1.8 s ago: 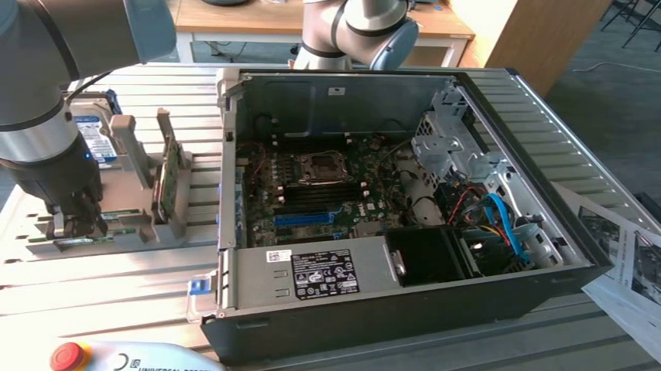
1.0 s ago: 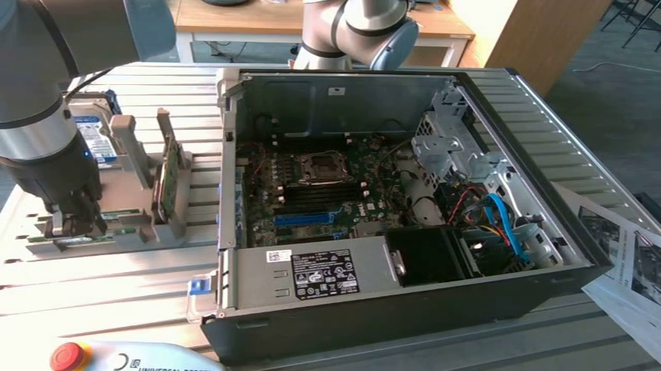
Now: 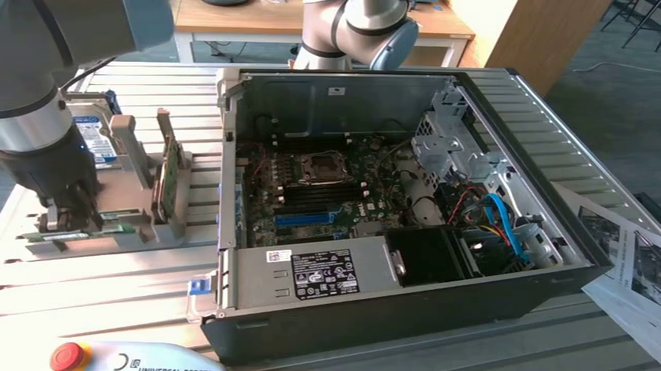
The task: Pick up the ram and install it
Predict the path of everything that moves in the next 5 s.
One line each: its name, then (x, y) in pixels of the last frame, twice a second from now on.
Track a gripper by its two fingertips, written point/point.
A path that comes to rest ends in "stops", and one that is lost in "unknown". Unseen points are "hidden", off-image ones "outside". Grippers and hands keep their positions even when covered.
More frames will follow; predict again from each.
green RAM stick: (77, 233) (75, 230) (72, 227) (68, 223) (65, 220) (62, 216) (58, 213) (54, 209) (50, 205) (45, 200) (41, 195)
gripper: (94, 228)/(94, 229) (91, 224)/(91, 225) (88, 221)/(88, 222) (85, 217)/(85, 218) (82, 214)/(82, 215) (80, 210)/(79, 211) (77, 207)/(76, 208) (74, 203)/(73, 204) (70, 199)/(69, 200) (66, 194)/(65, 195) (61, 189)/(61, 190)

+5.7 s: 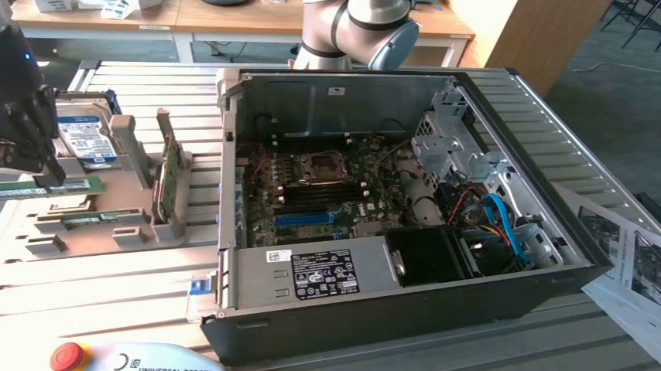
green RAM stick: (34, 189) (30, 184) (26, 179) (22, 172) (18, 168) (15, 165) (15, 163) (15, 160) (15, 157) (15, 155) (12, 151)
gripper: (55, 183)/(55, 184) (51, 179)/(51, 180) (45, 173)/(45, 174) (40, 166)/(40, 168) (37, 162)/(37, 164) (35, 159)/(35, 160) (35, 157)/(35, 158) (36, 154)/(35, 155) (36, 150)/(36, 151) (36, 148)/(35, 149) (31, 142)/(30, 143)

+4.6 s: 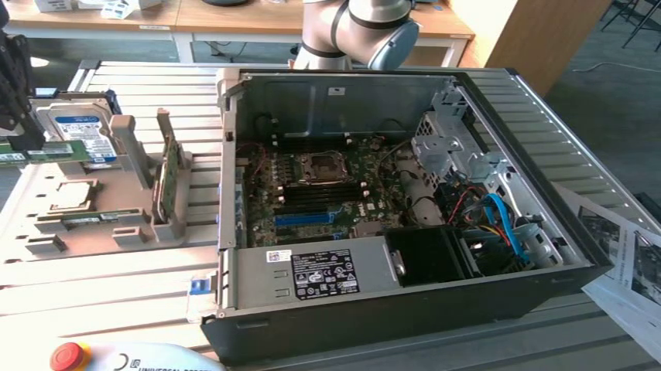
green RAM stick: (14, 155) (12, 150) (13, 147) (18, 147) (24, 147) (30, 146) (39, 146) (50, 146) (61, 146) (72, 146) (86, 146)
gripper: (35, 147)/(34, 148) (30, 141)/(30, 142) (30, 141)/(29, 142) (33, 140)/(32, 142) (41, 140)/(41, 141) (49, 140)/(49, 141) (59, 140)/(59, 141) (70, 140)/(69, 141) (82, 140)/(82, 141) (95, 140)/(94, 141) (108, 140)/(107, 141)

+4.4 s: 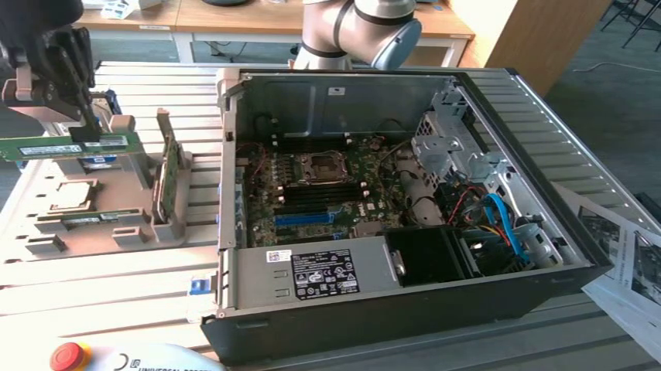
green RAM stick: (69, 146) (83, 146) (97, 146) (111, 146) (126, 145) (140, 145) (156, 145) (171, 145) (184, 144) (199, 144) (215, 144)
gripper: (92, 140)/(92, 141) (105, 140)/(104, 141) (119, 140)/(118, 141) (133, 140)/(132, 141) (147, 140)/(147, 141) (162, 140)/(162, 141) (176, 139)/(176, 140) (191, 139)/(190, 140) (205, 139)/(205, 140) (220, 139)/(220, 140) (235, 138)/(235, 139)

